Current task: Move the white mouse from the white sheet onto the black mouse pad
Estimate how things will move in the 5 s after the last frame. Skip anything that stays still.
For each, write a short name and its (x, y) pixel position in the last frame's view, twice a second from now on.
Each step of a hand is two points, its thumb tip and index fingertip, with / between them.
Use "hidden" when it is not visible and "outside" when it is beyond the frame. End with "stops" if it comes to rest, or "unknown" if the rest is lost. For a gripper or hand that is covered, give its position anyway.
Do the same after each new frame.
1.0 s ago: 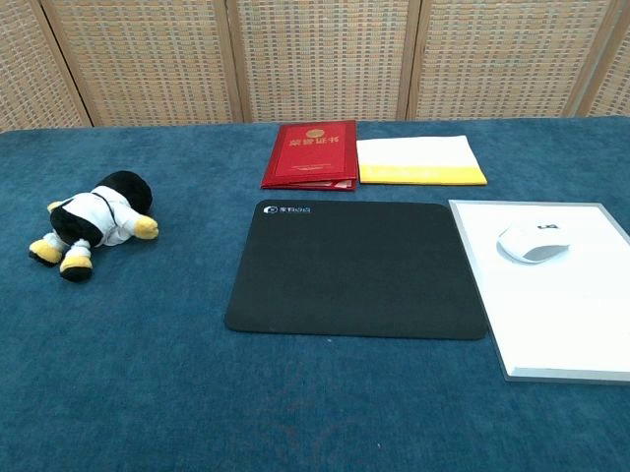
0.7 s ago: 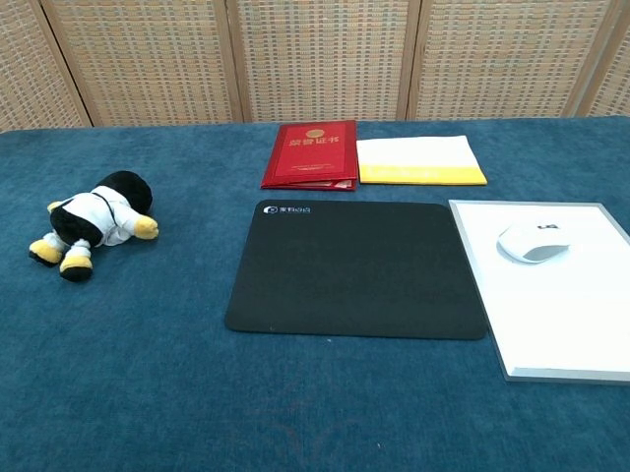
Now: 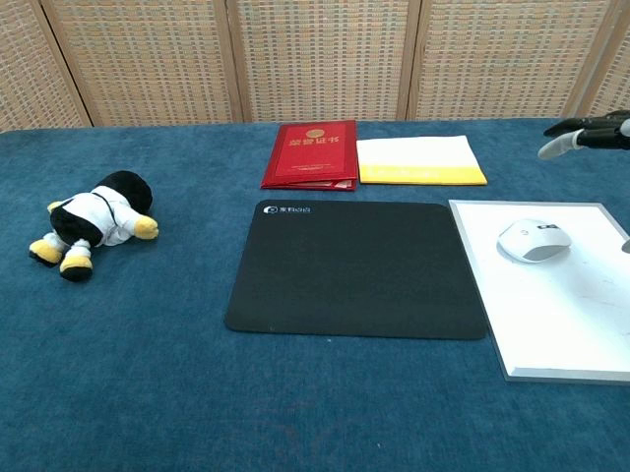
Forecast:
white computer mouse: (534, 241) (534, 241) (534, 241) (528, 235) (455, 211) (332, 242) (328, 255) (356, 246) (367, 247) stops
silver five-fingered robot hand: (623, 248)/(540, 155) (566, 261)/(490, 196) (556, 258)/(498, 218) (542, 247)/(500, 220) (478, 224)/(425, 197) (359, 248)/(296, 243) (352, 257)/(297, 259) (383, 244)/(325, 247) (420, 230)/(345, 223) (465, 199)/(371, 170) outside

